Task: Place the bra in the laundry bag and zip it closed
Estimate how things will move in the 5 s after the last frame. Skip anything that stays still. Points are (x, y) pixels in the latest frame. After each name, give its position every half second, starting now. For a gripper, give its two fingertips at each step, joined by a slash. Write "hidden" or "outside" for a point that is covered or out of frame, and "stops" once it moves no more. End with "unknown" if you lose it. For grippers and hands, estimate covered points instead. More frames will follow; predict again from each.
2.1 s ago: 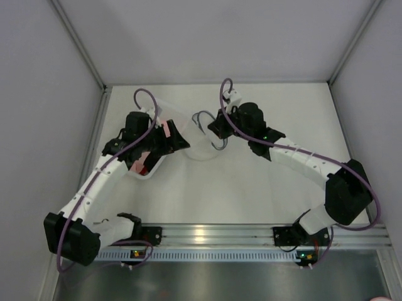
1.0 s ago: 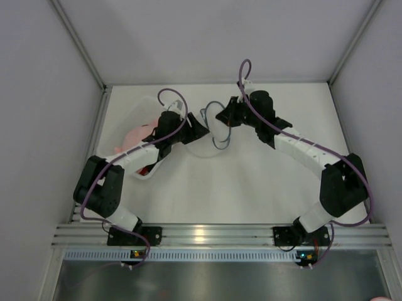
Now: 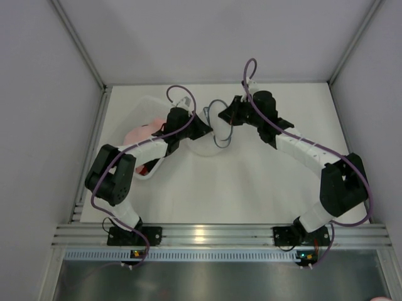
white mesh laundry bag: (210, 129) (210, 129) (208, 135) (203, 140) (200, 143) (201, 144) stops
robot's left gripper: (212, 129)/(212, 129) (207, 124)/(207, 124) (191, 129)/(191, 129) (180, 130)/(180, 130) (183, 130)/(183, 130) (184, 129)/(184, 129) (182, 126)/(182, 126) (182, 129)/(182, 129) (182, 129)/(182, 129) (180, 129)/(180, 129) (183, 130)/(183, 130)
robot's right gripper: (219, 114)/(219, 114) (219, 120)/(226, 120) (222, 127)/(236, 127) (222, 126)/(236, 125) (218, 122)/(227, 118) (201, 112)/(209, 110) (201, 127)/(208, 125) (199, 124)/(209, 121) (204, 124)/(205, 124) (208, 126)/(208, 126) (199, 127)/(207, 125)

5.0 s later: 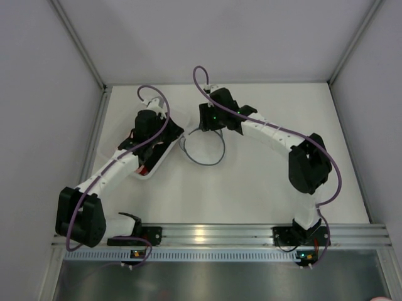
white mesh laundry bag: (203, 145) (203, 145) (203, 145) (202, 144) (202, 146) (200, 148) (200, 148) (203, 147) (211, 146) (216, 147) (218, 147)
robot's left gripper: (183, 130)/(183, 130) (183, 130)/(183, 130) (183, 130)/(183, 130) (183, 132)/(183, 132) (178, 133)/(181, 133) (171, 138)/(186, 135) (170, 151)/(179, 150) (177, 146)/(180, 146) (199, 136)/(200, 136) (204, 139)/(205, 139) (205, 140)/(205, 140)
robot's right gripper: (199, 127)/(207, 125) (200, 124)/(208, 122) (198, 129)/(206, 127) (202, 127)/(202, 127) (204, 128)/(204, 128) (205, 121)/(205, 121) (206, 121)/(206, 121) (209, 121)/(209, 121) (226, 125)/(230, 125) (219, 133)/(232, 131) (223, 130)/(234, 130)

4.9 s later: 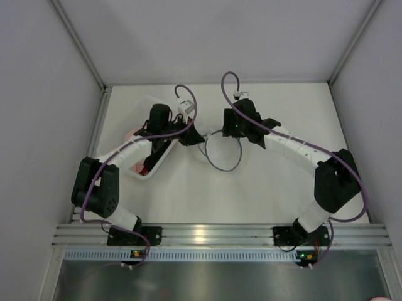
robot's right gripper: (223, 130)/(234, 130) (222, 131)/(228, 131) (229, 124)/(237, 124) (229, 124)/(239, 124) (230, 129)/(240, 133) (225, 127)/(235, 132) (225, 127)/(235, 133) (224, 125)/(232, 131) (227, 126)/(232, 131) (228, 127)/(231, 130) (230, 129)/(231, 129)

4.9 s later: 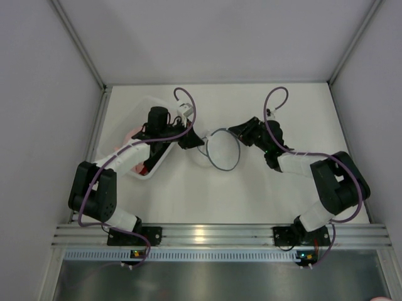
white mesh laundry bag: (217, 148) (216, 148) (217, 148) (218, 146) (218, 143) (218, 141) (218, 140) (218, 138) (221, 141) stops
robot's left gripper: (204, 142)/(205, 143) (204, 142)/(204, 142) (196, 140)/(196, 141) (184, 126)/(199, 132) (205, 99)/(216, 114) (218, 110)/(225, 124) (225, 121)/(225, 122) (222, 122)/(222, 122) (212, 117)/(216, 121) (212, 97)/(223, 111) (231, 120)/(241, 135)
robot's right gripper: (230, 128)/(231, 130) (231, 130)/(231, 130) (239, 130)/(239, 130) (241, 128)/(241, 128) (237, 123)/(237, 123) (233, 118)/(233, 118) (232, 118)/(232, 118) (237, 119)/(237, 119) (242, 126)/(242, 126) stops

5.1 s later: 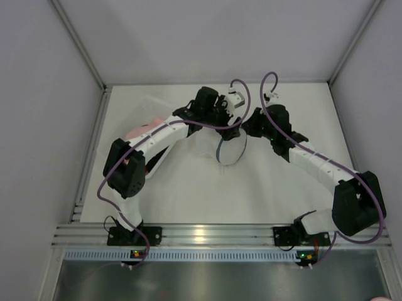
white mesh laundry bag: (222, 144) (222, 140) (222, 139) (230, 145) (232, 147) (231, 145) (230, 144) (230, 145) (230, 146) (228, 147) (233, 139)
robot's left gripper: (230, 119)/(241, 135) (237, 129)/(237, 129) (227, 126)/(227, 127) (223, 130)/(229, 134) (231, 108)/(241, 125) (239, 124)/(245, 138) (245, 121)/(251, 137) (249, 120)/(253, 137) (249, 134)/(249, 134) (244, 132)/(244, 133) (240, 125)/(243, 132)
robot's right gripper: (243, 124)/(243, 124) (245, 124)/(245, 124) (248, 124)/(248, 124) (251, 134)/(251, 134) (253, 132)/(253, 132) (252, 130)/(252, 130) (253, 129)/(253, 129) (252, 129)/(252, 129) (253, 129)/(253, 129) (253, 128)/(253, 128) (255, 130)/(255, 130)

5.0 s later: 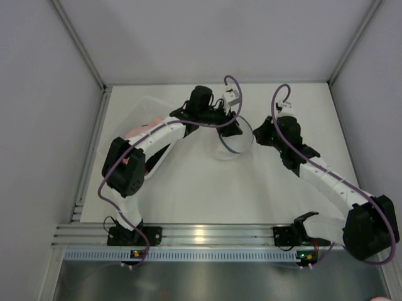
white mesh laundry bag: (233, 138) (226, 140) (227, 140) (227, 142) (224, 145) (231, 152) (229, 148) (230, 149) (230, 151) stops
robot's left gripper: (240, 125)/(243, 132) (225, 122)/(235, 128) (212, 102)/(229, 107) (219, 119)/(230, 124) (223, 126)/(223, 126) (227, 132)/(227, 132) (227, 129)/(227, 129) (229, 131)/(229, 131) (230, 132)/(230, 132) (230, 134)/(230, 134) (223, 135)/(224, 135)
robot's right gripper: (255, 131)/(255, 131) (252, 133)/(252, 133) (251, 135)/(251, 135) (253, 135)/(253, 135) (252, 131)/(252, 132) (236, 131)/(240, 133) (234, 131)/(240, 133) (232, 130)/(237, 133) (230, 131)/(233, 132) (231, 132)/(231, 132) (237, 133)/(237, 133)

